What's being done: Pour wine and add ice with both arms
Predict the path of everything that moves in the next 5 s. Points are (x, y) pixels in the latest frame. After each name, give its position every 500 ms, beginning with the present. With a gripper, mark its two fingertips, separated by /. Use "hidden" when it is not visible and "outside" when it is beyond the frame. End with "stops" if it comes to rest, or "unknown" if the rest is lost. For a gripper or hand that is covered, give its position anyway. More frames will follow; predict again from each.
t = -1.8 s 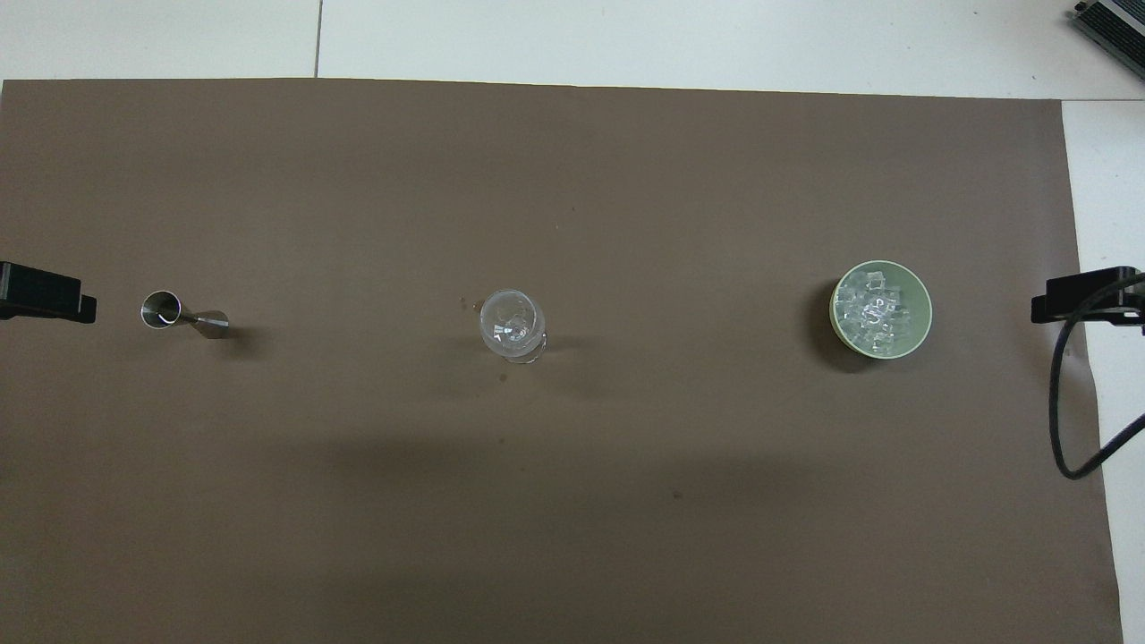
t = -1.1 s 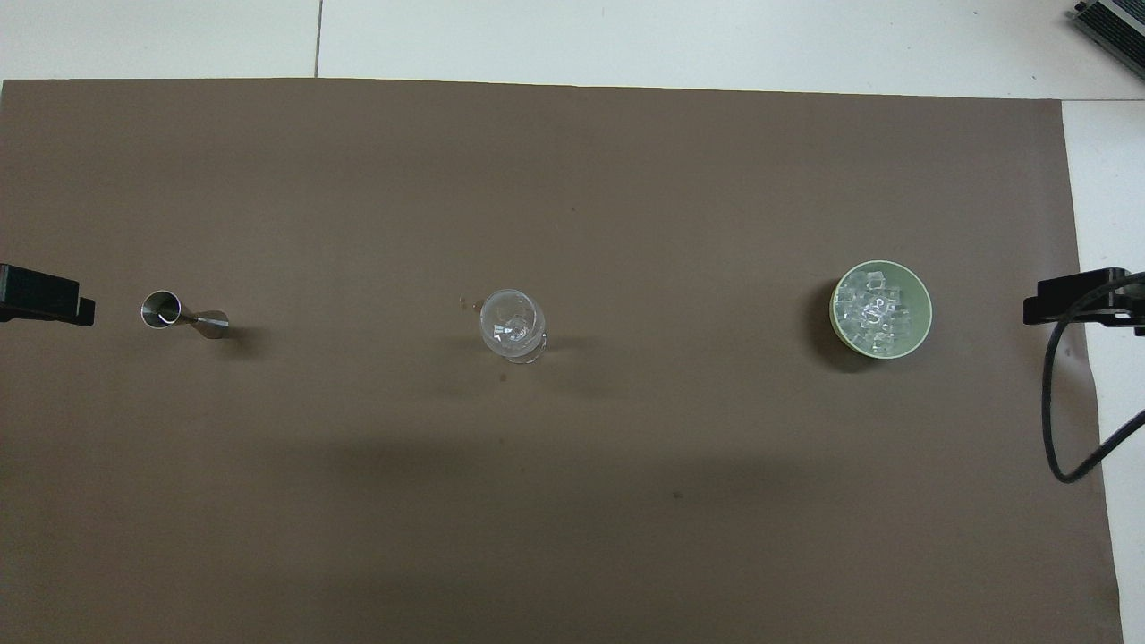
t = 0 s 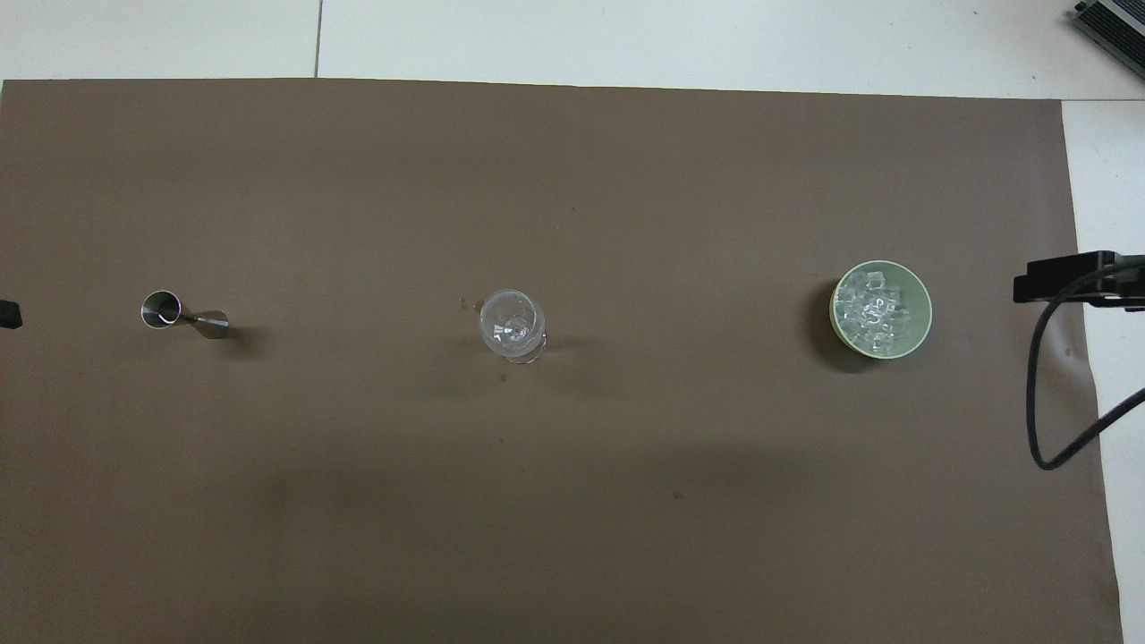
robot's left gripper: outside outside outside (31, 316)/(18, 389) (52, 307)/(40, 380) (78, 305)/(64, 377) (86, 309)/(70, 380) (102, 315)/(92, 386) (115, 318)/(113, 388) (140, 313)/(141, 379) (161, 298)/(164, 363)

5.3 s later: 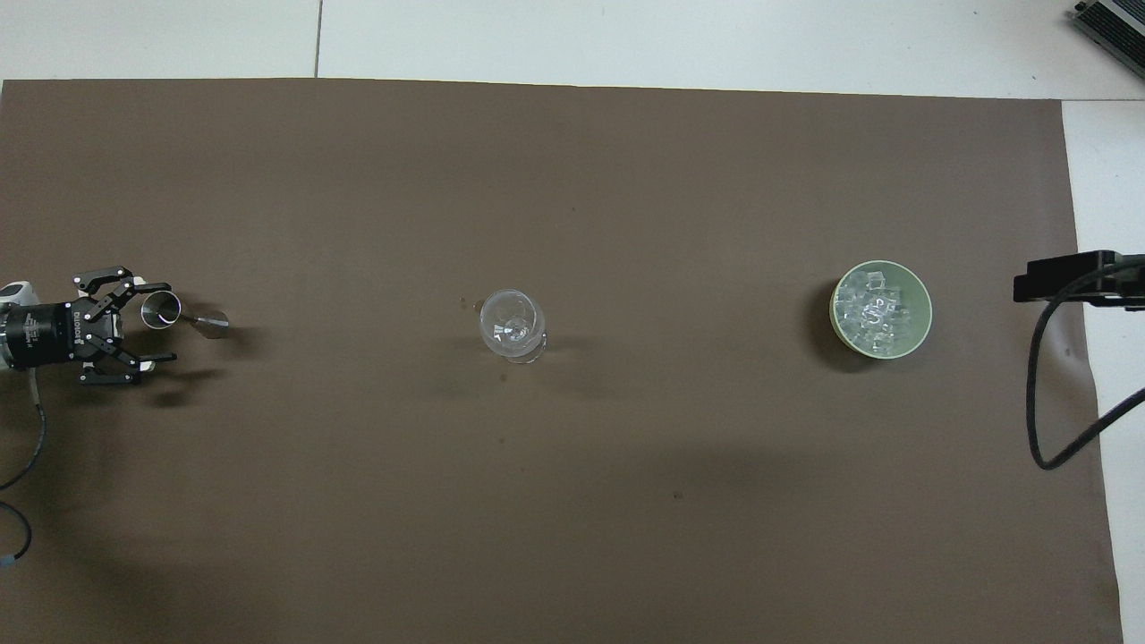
steel jigger: (184, 315) (184, 315) (184, 315) (184, 315) (184, 315) (184, 315) (184, 314) (184, 313) (185, 305) (197, 279) (220, 257)
robot's left gripper: (166, 289)/(172, 353) (175, 287)/(180, 350) (178, 286)/(183, 349) (179, 284)/(185, 347) (183, 286)/(188, 342) (188, 291)/(192, 338) (192, 298)/(196, 330) (195, 307)/(196, 321) (191, 298)/(193, 312) (208, 273)/(210, 288) (228, 242)/(230, 258)

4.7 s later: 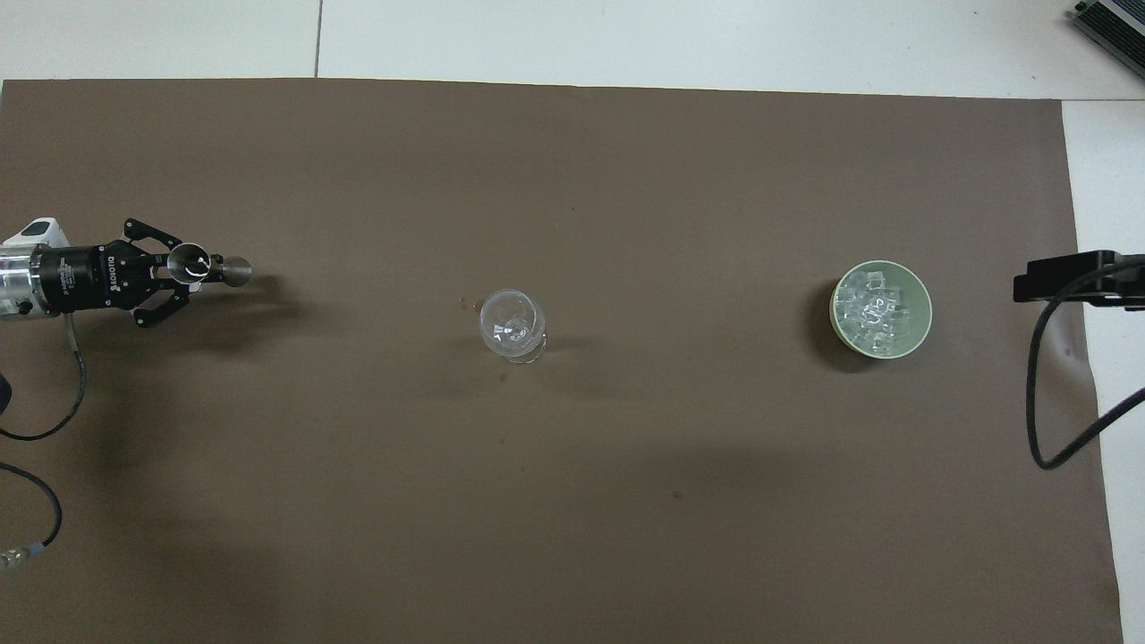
steel jigger: (207, 267) (229, 250) (258, 239) (296, 235) (332, 235) (373, 241) (425, 246) (436, 254) (450, 265) (462, 274) (466, 276)
robot's left gripper: (219, 259)/(221, 274) (238, 237)/(240, 253) (265, 231)/(267, 247) (297, 227)/(300, 244) (324, 222)/(328, 239) (363, 229)/(367, 246) (418, 229)/(422, 247) (424, 234)/(428, 252) (431, 243)/(435, 260) (447, 254)/(449, 271) (450, 253)/(452, 269)

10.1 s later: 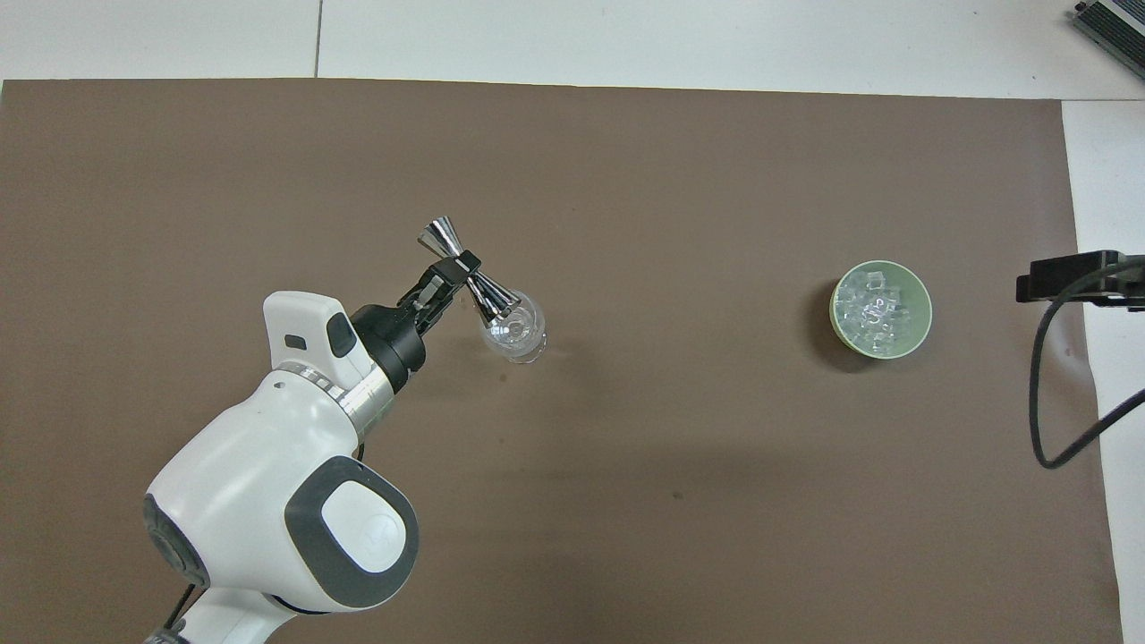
steel jigger: (469, 268) (467, 268) (469, 268) (428, 269) (309, 279) (240, 309) (222, 326) (192, 342) stops
robot's left gripper: (471, 252)/(464, 263) (470, 251)/(462, 260) (471, 252)/(465, 263) (427, 246)/(423, 260) (300, 254)/(301, 271) (236, 284)/(240, 301) (222, 299)/(226, 316) (206, 334)/(210, 351) (193, 325)/(197, 341) (197, 330)/(201, 346) (197, 334)/(199, 349)
robot's right gripper: (1134, 296)/(1028, 288) (1134, 296)/(1028, 288) (1134, 296)/(1028, 288) outside/(1040, 310) (1127, 306)/(1025, 296) (1018, 296)/(935, 288) (952, 289)/(880, 282) (917, 300)/(859, 295) (902, 307)/(858, 303) (889, 307)/(870, 305) (901, 285)/(881, 283)

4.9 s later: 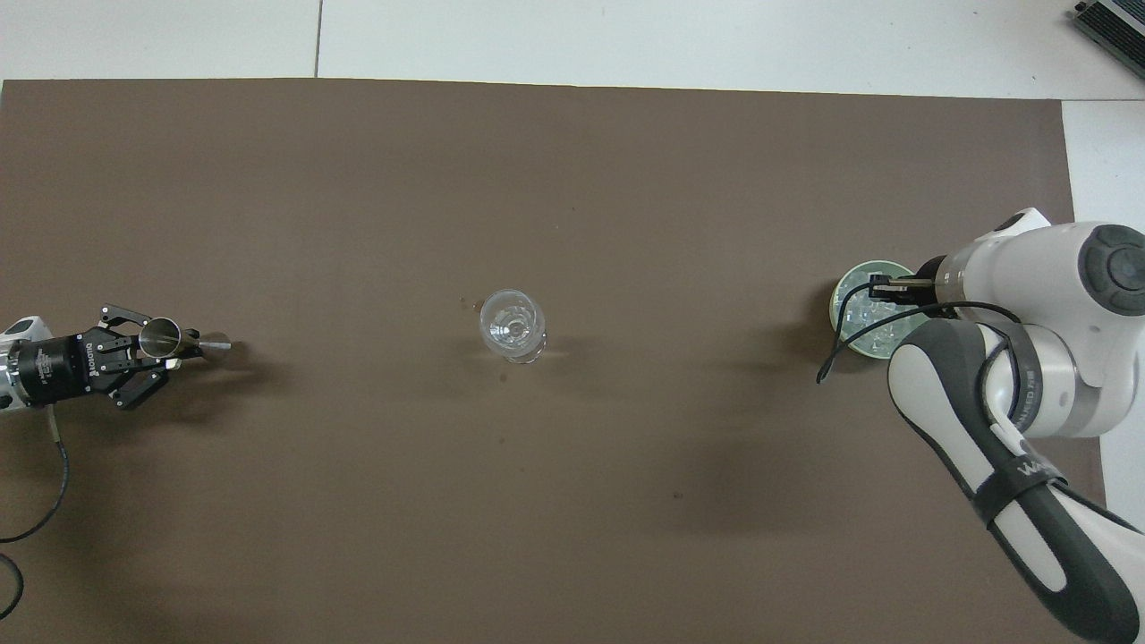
robot's left gripper: (194, 333)/(197, 348) (205, 337)/(207, 352) (205, 337)/(207, 351) (206, 340)/(208, 354) (205, 339)/(208, 354) (195, 323)/(201, 361) (171, 321)/(176, 378) (121, 303)/(122, 373) (94, 272)/(79, 347) (95, 269)/(48, 342) (89, 285)/(4, 329)
robot's right gripper: (897, 294)/(878, 292) (850, 269)/(829, 268) (717, 255)/(696, 251) (593, 285)/(571, 279) (530, 330)/(507, 326) (520, 330)/(497, 327) (515, 323)/(492, 320) (528, 323)/(479, 316) (608, 307)/(526, 291) (819, 308)/(724, 301) (990, 329)/(883, 316)

